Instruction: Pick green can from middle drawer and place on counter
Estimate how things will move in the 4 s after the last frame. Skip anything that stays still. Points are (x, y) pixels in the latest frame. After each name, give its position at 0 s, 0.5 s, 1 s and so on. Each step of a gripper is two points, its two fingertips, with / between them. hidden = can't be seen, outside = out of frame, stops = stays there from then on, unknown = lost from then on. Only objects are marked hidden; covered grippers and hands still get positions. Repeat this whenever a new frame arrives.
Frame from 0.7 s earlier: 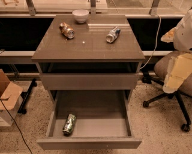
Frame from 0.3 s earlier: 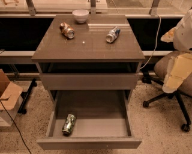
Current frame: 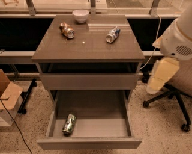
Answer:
robot gripper with yellow fingers: (151, 91)/(150, 84) (131, 93)/(131, 87) (114, 95)/(114, 89) (108, 98)/(108, 93) (111, 99)/(111, 94) (120, 97)/(120, 92) (129, 93)/(128, 86) (124, 93)/(124, 86) (115, 93)/(115, 87)

